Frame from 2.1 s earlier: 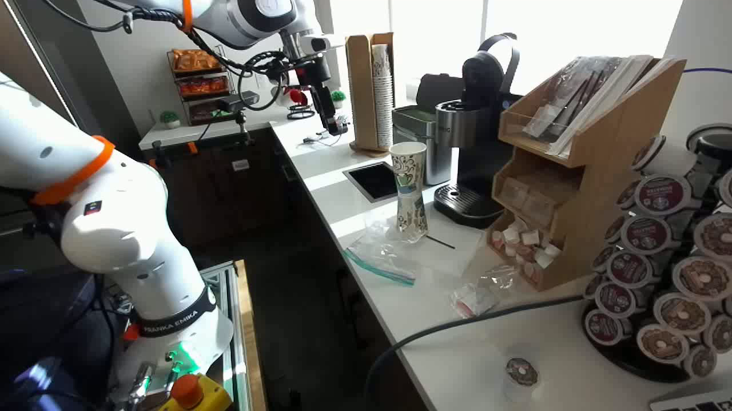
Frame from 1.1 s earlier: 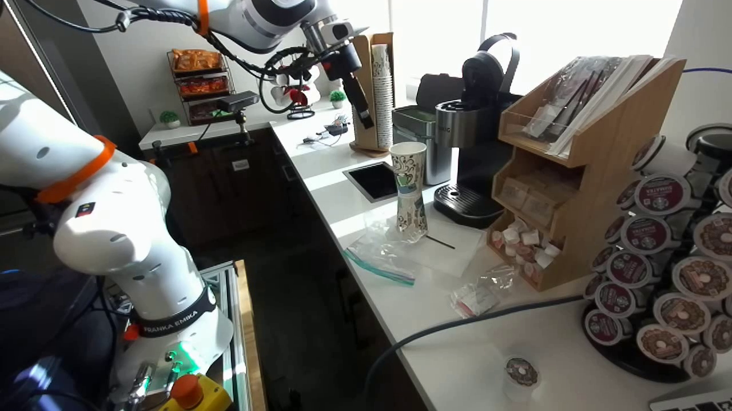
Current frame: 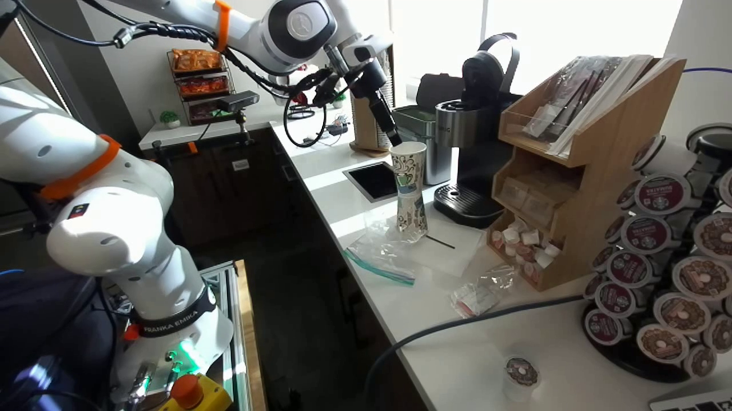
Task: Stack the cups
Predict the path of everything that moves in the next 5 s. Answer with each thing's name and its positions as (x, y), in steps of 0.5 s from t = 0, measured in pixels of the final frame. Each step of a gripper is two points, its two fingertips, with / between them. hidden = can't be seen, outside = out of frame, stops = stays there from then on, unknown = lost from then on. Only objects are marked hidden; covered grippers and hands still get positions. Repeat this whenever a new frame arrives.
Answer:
large patterned paper cup: (408, 167) (408, 167) (410, 162) (412, 157) (414, 152) (417, 162) (420, 172) (422, 181) (432, 218) (436, 251) (434, 271)
gripper: (399, 145)/(394, 133) (400, 157)/(396, 144) (406, 162)/(402, 151) (409, 159)/(408, 156) (417, 137)/(416, 136) (418, 135)/(418, 134) (409, 155)/(410, 154) (410, 160)/(411, 159) (419, 211)/(420, 210) (421, 241)/(423, 240) (418, 258)/(419, 257)

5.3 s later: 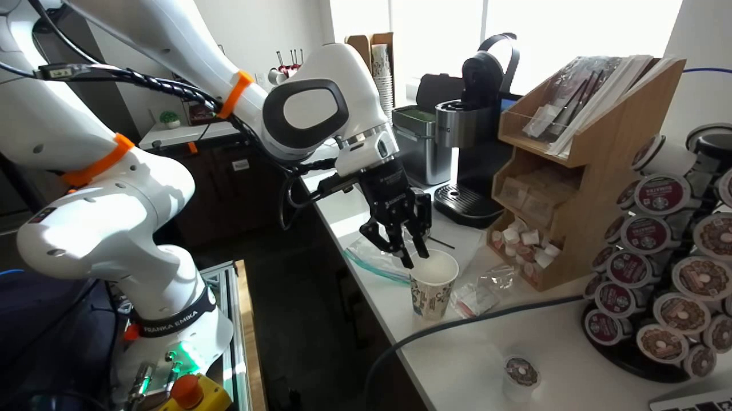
small patterned paper cup: hidden (413, 215) (413, 215) (413, 215) (413, 215) (413, 215) (413, 215) (413, 215) (413, 215) (415, 210) (406, 194)
gripper: (411, 267)/(424, 258) (406, 253)/(438, 229) (408, 211)/(425, 187) (404, 201)/(405, 179) (410, 200)/(399, 181) (415, 202)/(400, 185) (416, 202)/(399, 186) (417, 203)/(398, 188) (416, 205)/(401, 194) (416, 199)/(403, 190) (407, 182)/(394, 174)

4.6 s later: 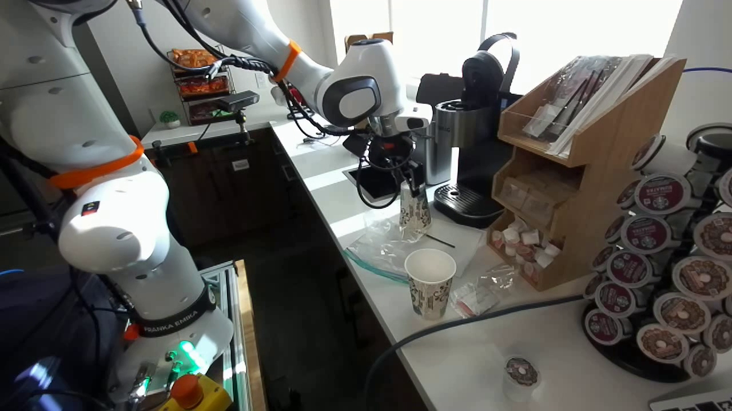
small patterned paper cup: (415, 209) (403, 191) (398, 199) stops
gripper: (415, 196)/(402, 187) (405, 182)/(391, 174) (399, 190)/(384, 180) (405, 190)/(386, 177) (436, 185)/(424, 168) (457, 221)/(461, 192) (450, 232)/(459, 201) (430, 255)/(456, 222) (417, 270)/(453, 242) (414, 270)/(452, 245) (394, 259)/(437, 240)

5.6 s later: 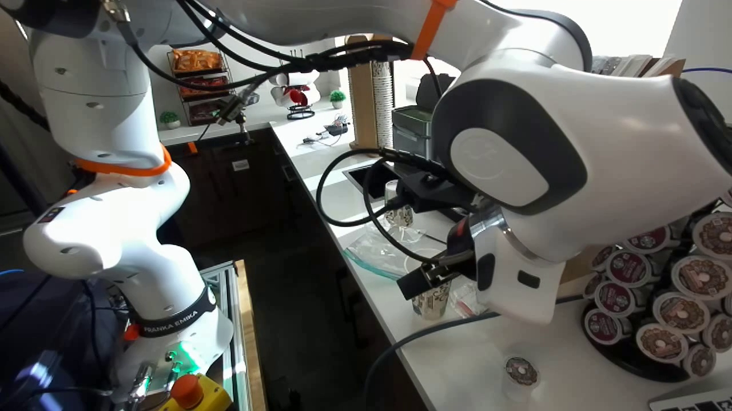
large patterned paper cup: (430, 282) (430, 282) (430, 282) (430, 282) (430, 282) (430, 282) (430, 282) (430, 282) (429, 280) (429, 273) (425, 258)
gripper: (405, 289)/(446, 266) (410, 310)/(447, 283) (417, 317)/(454, 289) (427, 320)/(463, 293) (429, 318)/(464, 293) (422, 315)/(456, 291) (420, 314)/(453, 292) (419, 316)/(452, 293) (414, 318)/(443, 297) (418, 307)/(438, 292) (417, 289)/(435, 274)

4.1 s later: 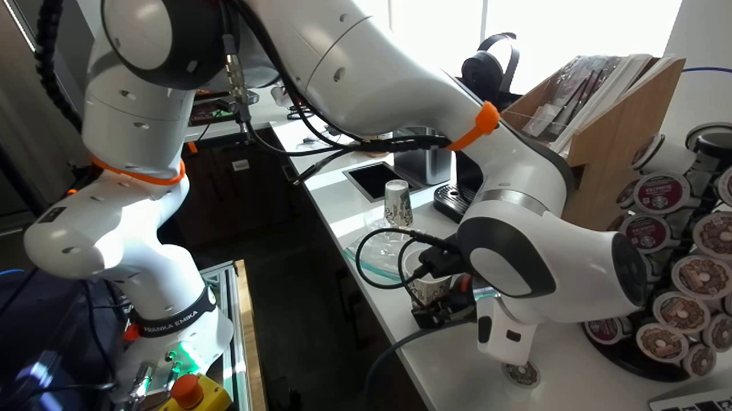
large patterned paper cup: (429, 280) (429, 270) (424, 254) (419, 239) (420, 239) (434, 245) (433, 229) (430, 219) (427, 209) (431, 198) (432, 190)
gripper: (415, 315)/(439, 298) (417, 302)/(438, 287) (419, 287)/(436, 271) (418, 275)/(433, 258) (419, 277)/(434, 260) (444, 278)/(454, 261) (448, 252)/(456, 236) (444, 231)/(450, 214) (444, 229)/(451, 213) (449, 216)/(455, 200) (452, 203)/(458, 187)

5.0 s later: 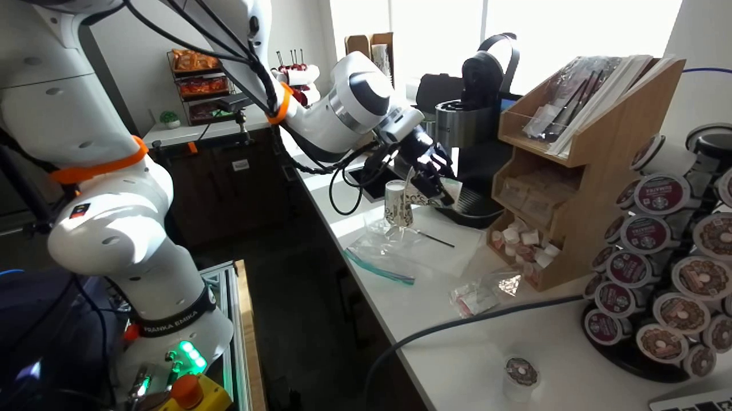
large patterned paper cup: (432, 190) (432, 189) (432, 184) (431, 177) (429, 173) (426, 170) (423, 168) (421, 167) (419, 167) stops
gripper: (452, 203)/(458, 187) (452, 203)/(458, 187) (454, 192)/(457, 177) (453, 183)/(455, 169) (450, 174)/(450, 161) (450, 166)/(448, 154) (445, 162)/(444, 152) (445, 160)/(442, 150) (442, 158)/(438, 149) (438, 154)/(434, 146) (436, 161)/(432, 153)

